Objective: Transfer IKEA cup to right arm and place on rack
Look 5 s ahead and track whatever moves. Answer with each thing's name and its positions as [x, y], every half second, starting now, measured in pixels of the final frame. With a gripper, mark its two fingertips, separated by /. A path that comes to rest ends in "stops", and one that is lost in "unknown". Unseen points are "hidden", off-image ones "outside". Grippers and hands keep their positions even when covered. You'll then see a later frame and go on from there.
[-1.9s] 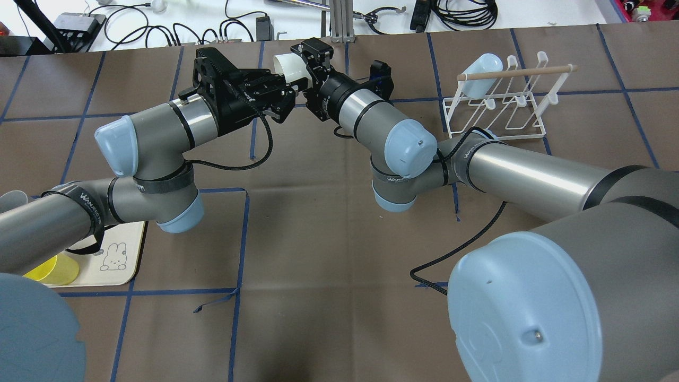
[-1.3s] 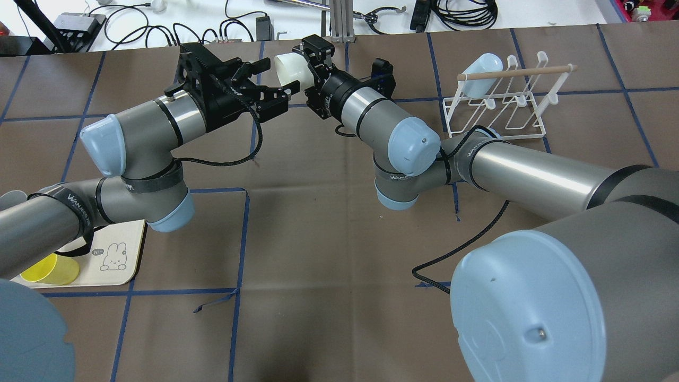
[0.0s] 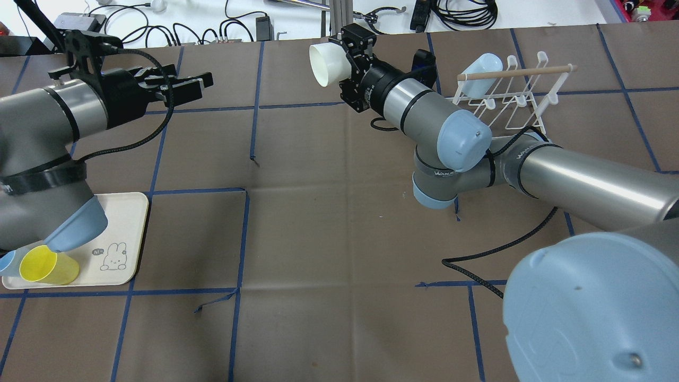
white plastic cup: [331, 64] [376, 51] [439, 41] [487, 31] [528, 22] [563, 14] [562, 17] [554, 28] [550, 33] [548, 37] [543, 42]
robot's left gripper: [177, 70]/[211, 77] [169, 78]/[209, 79] [159, 101]/[208, 98] [154, 127]/[206, 124] [160, 127]/[212, 124] stops
robot's right gripper: [333, 36]/[333, 66] [378, 21]/[382, 48] [432, 15]/[449, 30] [487, 10]/[514, 12] [528, 13]/[558, 9] [538, 8]/[566, 5] [539, 14]/[565, 10] [534, 20]/[560, 17] [529, 27]/[554, 24] stops

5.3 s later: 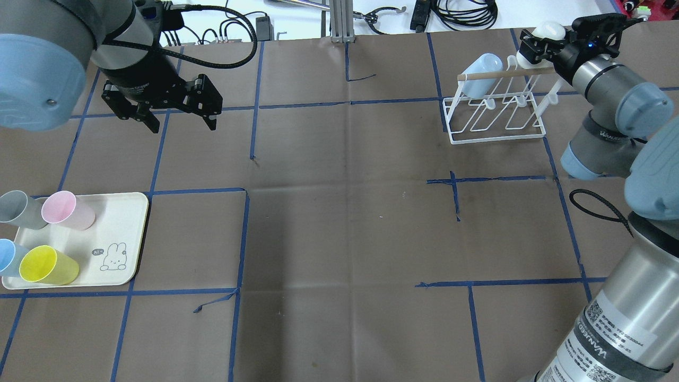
white plastic cup: [540, 46] [533, 73] [534, 71] [530, 70] [530, 70] hidden hidden hidden hidden hidden hidden
robot's right gripper: [525, 32]/[554, 28] [524, 32]/[561, 28] [534, 12]/[573, 8] outside [526, 30]/[571, 30] [472, 86]/[516, 88] [448, 123]/[495, 120] [459, 132]/[516, 127] [474, 165]/[535, 160] [473, 167]/[534, 165] [462, 167]/[522, 164]

